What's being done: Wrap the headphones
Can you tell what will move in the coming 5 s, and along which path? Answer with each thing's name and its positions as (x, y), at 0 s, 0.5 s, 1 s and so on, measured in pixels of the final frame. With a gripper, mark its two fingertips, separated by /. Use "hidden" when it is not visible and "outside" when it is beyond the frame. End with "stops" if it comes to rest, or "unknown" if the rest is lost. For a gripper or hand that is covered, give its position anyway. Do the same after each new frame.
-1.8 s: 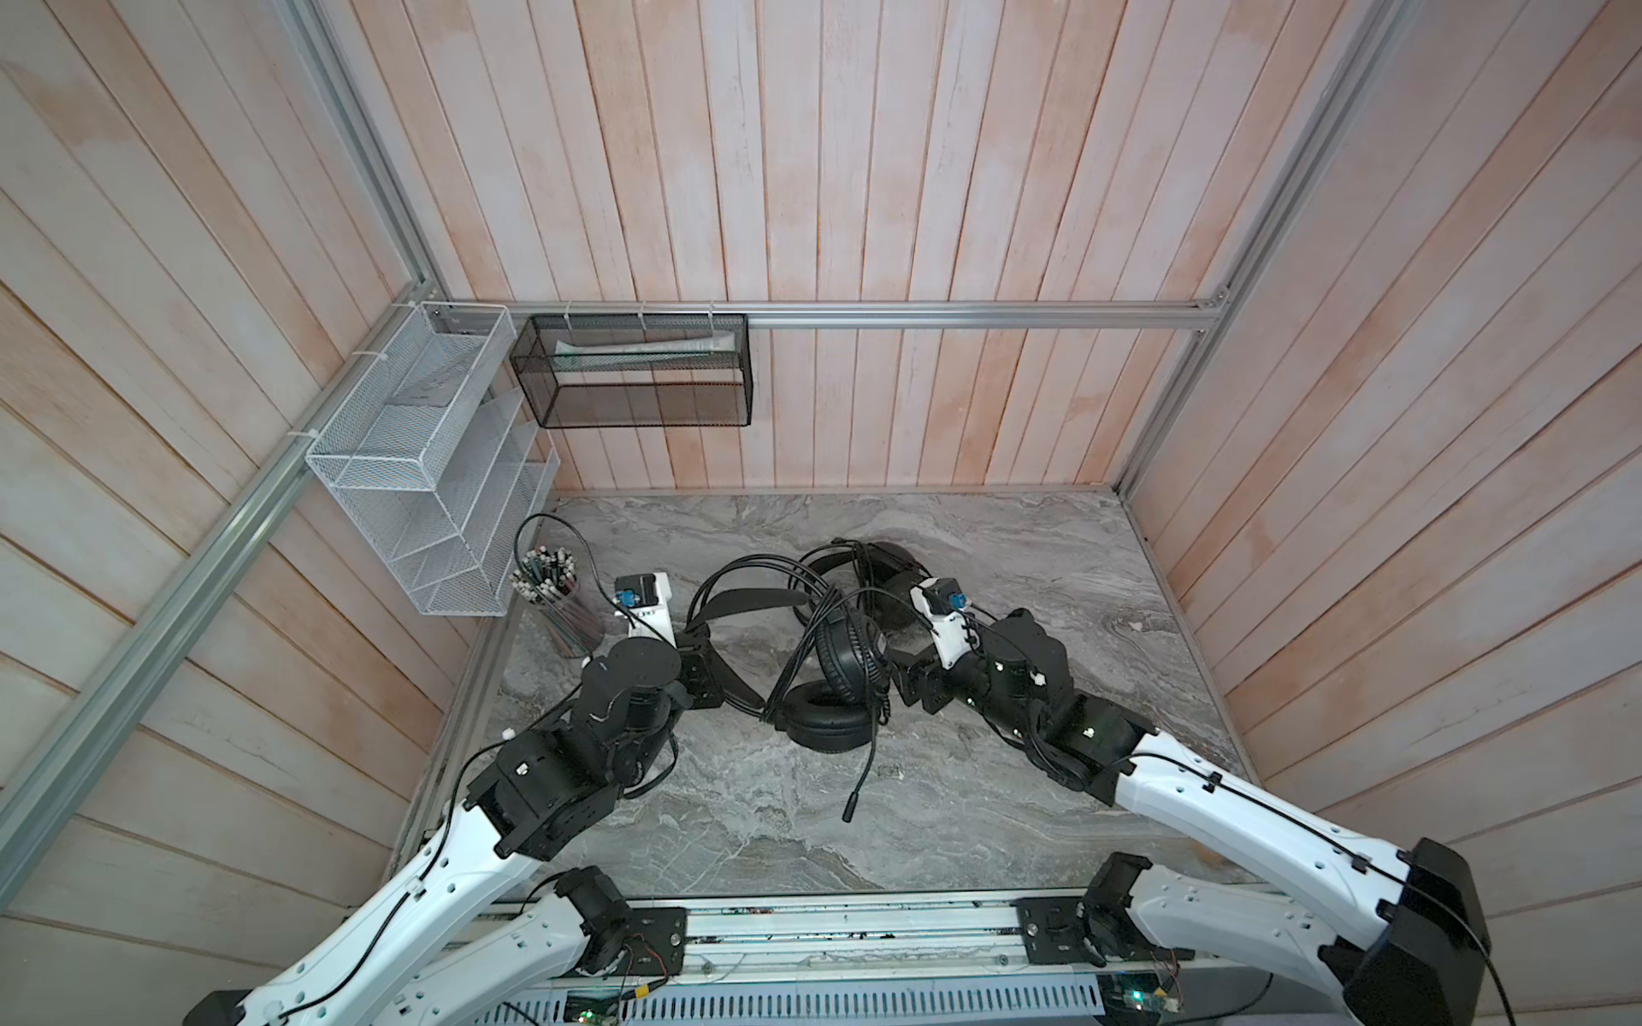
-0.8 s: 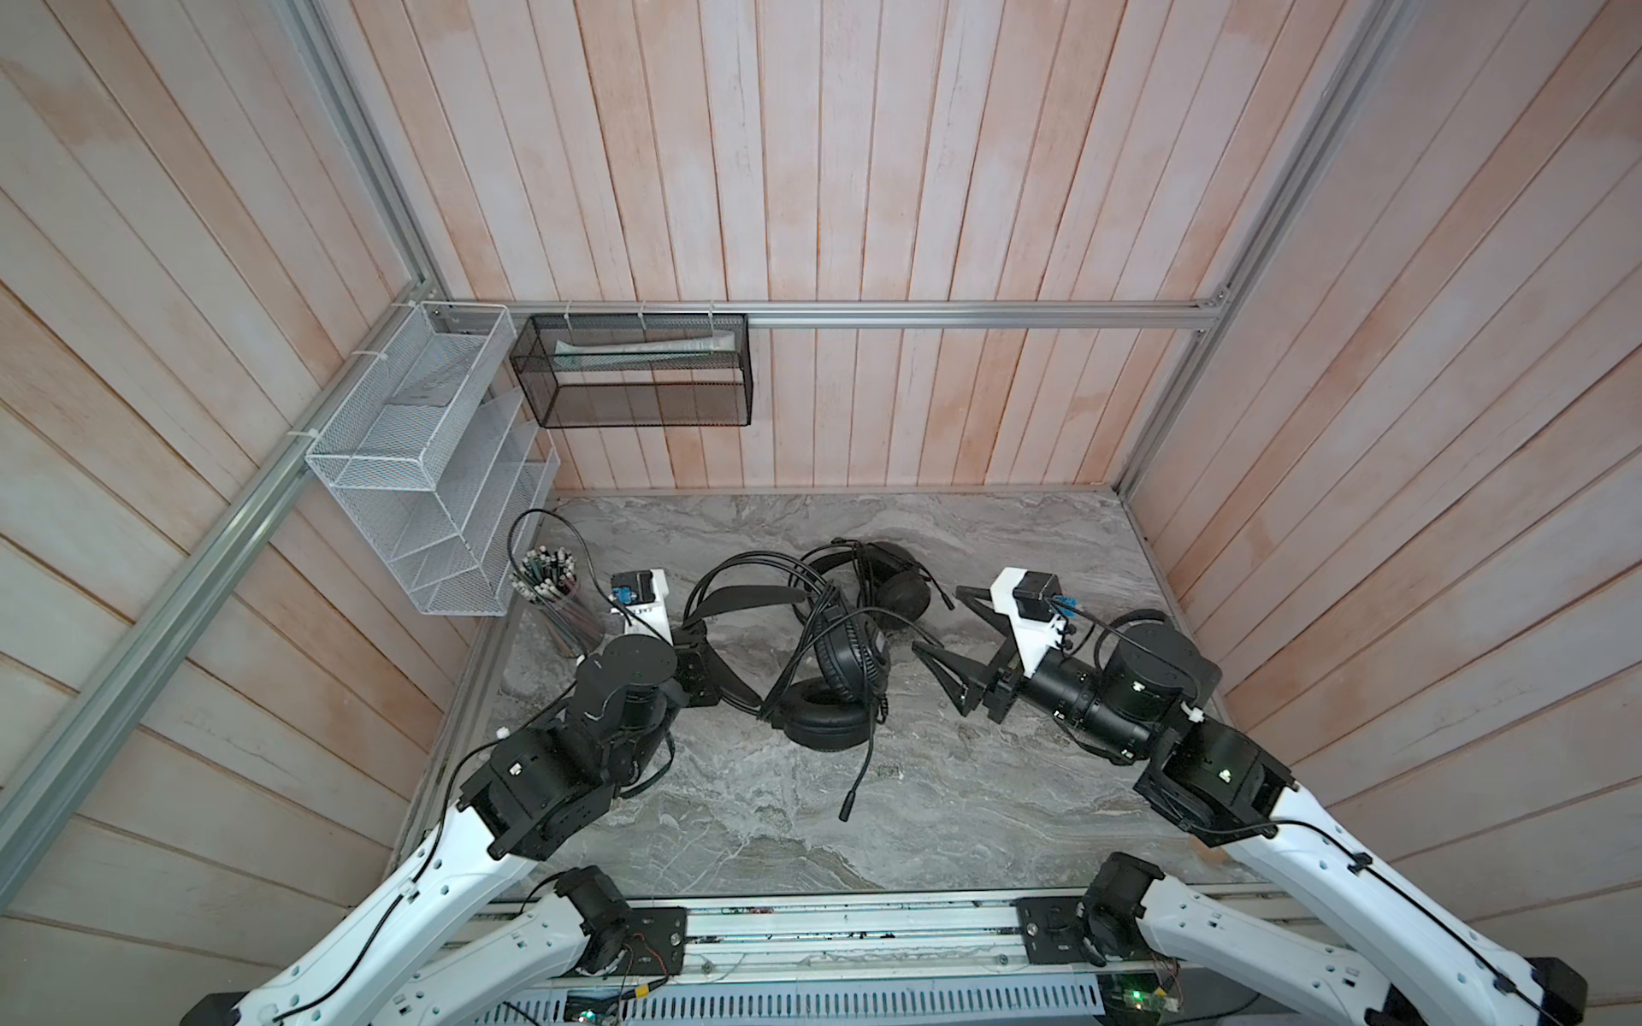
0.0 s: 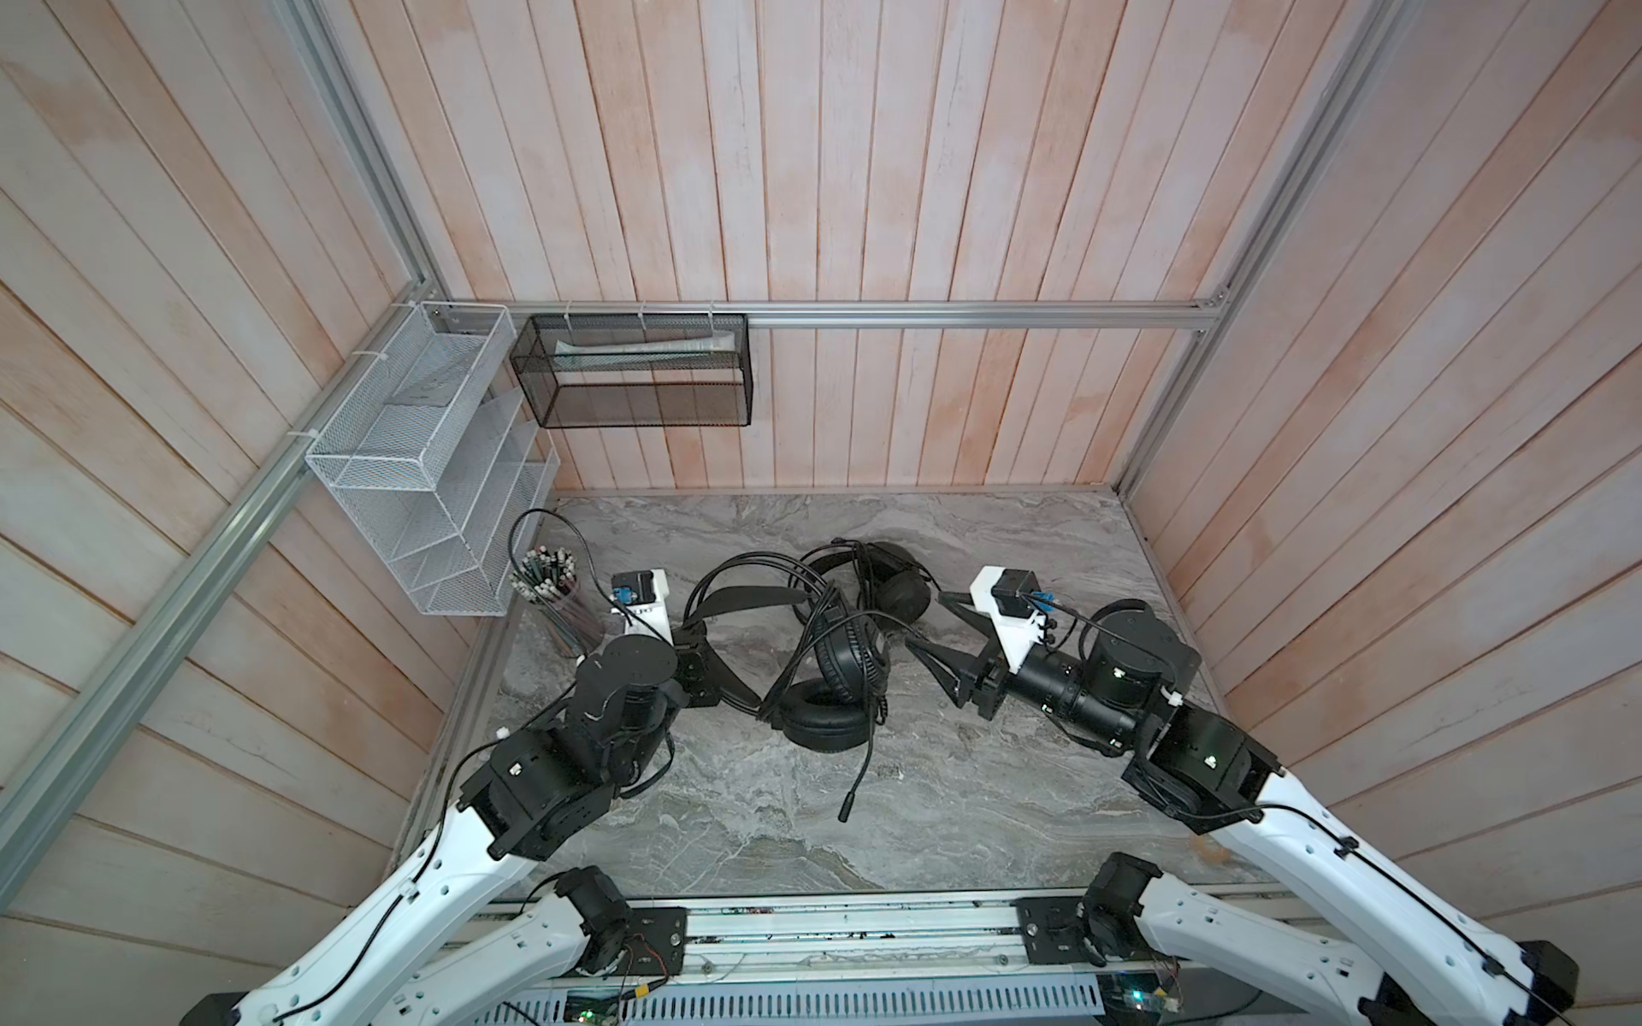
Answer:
black headphones with cable: (790, 657) (790, 657) (793, 657) (795, 657) (797, 660) (801, 665) (805, 668) (815, 677) (841, 692) (862, 695) (866, 697)
robot's left gripper: (700, 626)/(704, 626) (700, 626)/(704, 626) (701, 626)/(704, 626) (701, 627)/(704, 627) (711, 631)/(714, 631) (716, 633)/(720, 633) (720, 633)/(723, 633) (725, 634)/(728, 634) (758, 665)/(761, 664) (783, 692)/(785, 691) (791, 710)/(794, 709)
robot's right gripper: (907, 640)/(938, 598) (912, 628)/(932, 600) (917, 603)/(923, 597) (906, 587)/(912, 583) (901, 581)/(907, 577) (884, 602)/(897, 592) (903, 607)/(943, 584) (988, 594)/(1052, 589) (1050, 579)/(1124, 593) stops

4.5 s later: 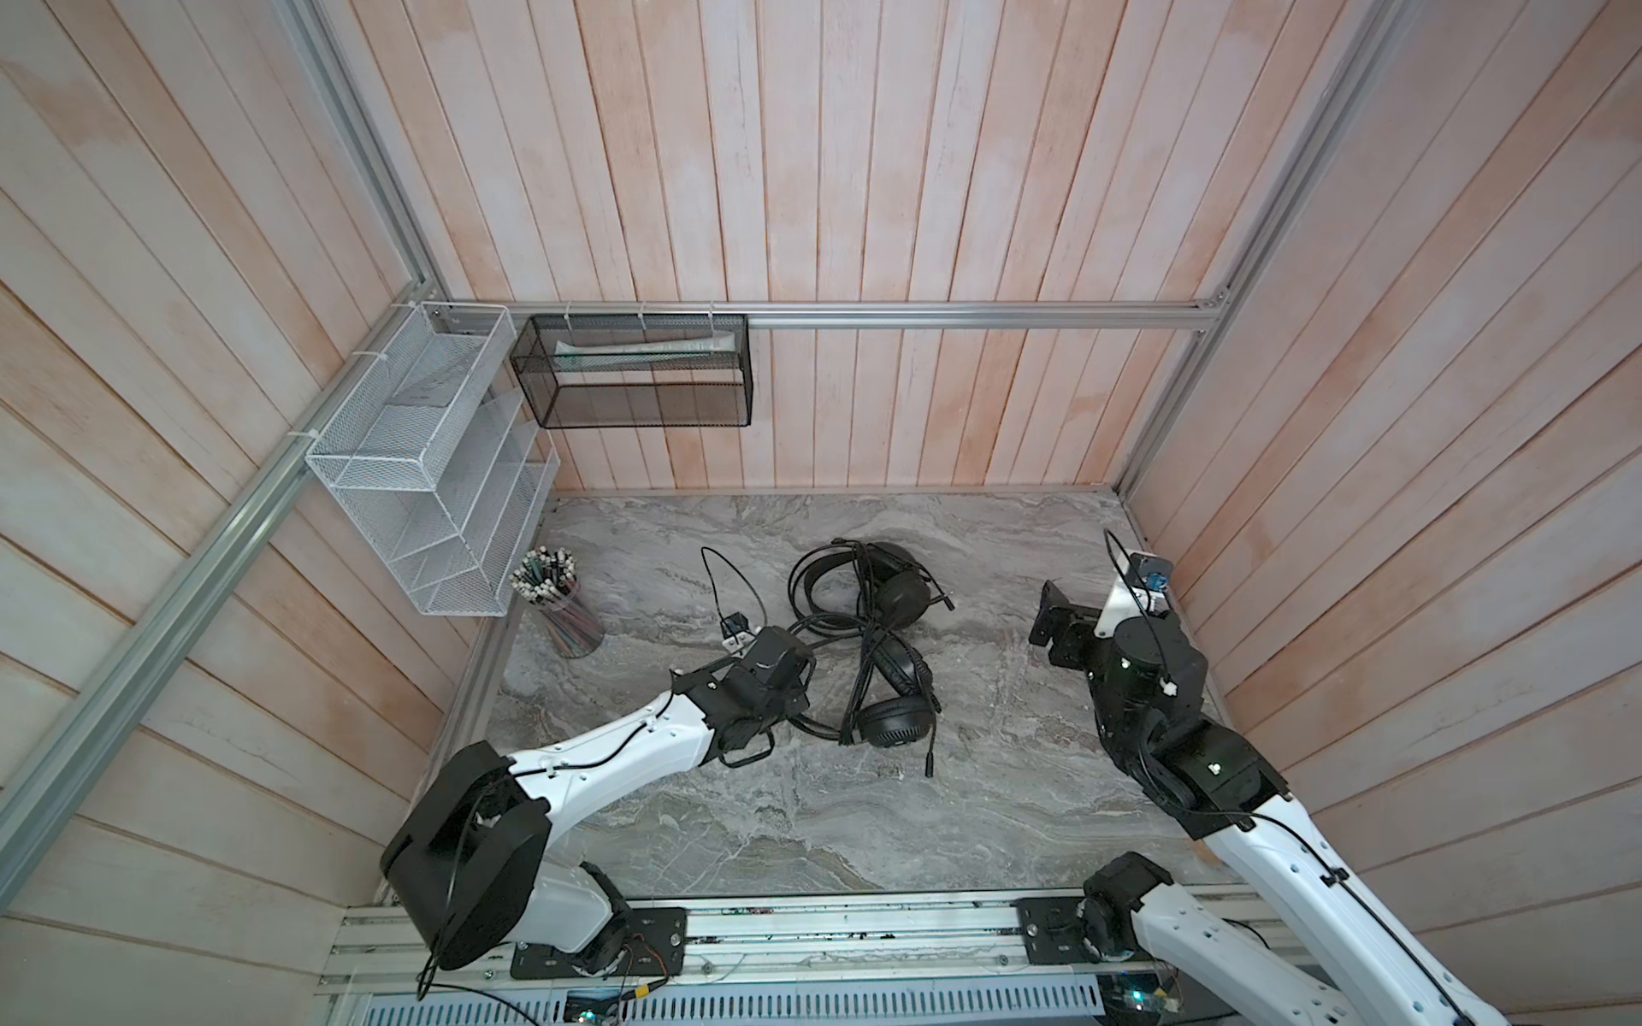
robot's left gripper: (782, 691)/(785, 690) (791, 710)/(794, 708) (796, 715)/(808, 709) (794, 713)/(839, 686) (766, 662)/(818, 625) (574, 654)/(635, 613) (534, 650)/(597, 609) (541, 645)/(604, 614) (563, 631)/(627, 612) (583, 629)/(646, 617) (582, 626)/(645, 614)
robot's right gripper: (1048, 584)/(1124, 598) (1048, 585)/(1124, 599) (1046, 586)/(1120, 599) (1046, 587)/(1120, 600) (1040, 585)/(1118, 598) (1047, 588)/(1119, 614) (1077, 627)/(1141, 657) (1082, 614)/(1145, 646) stops

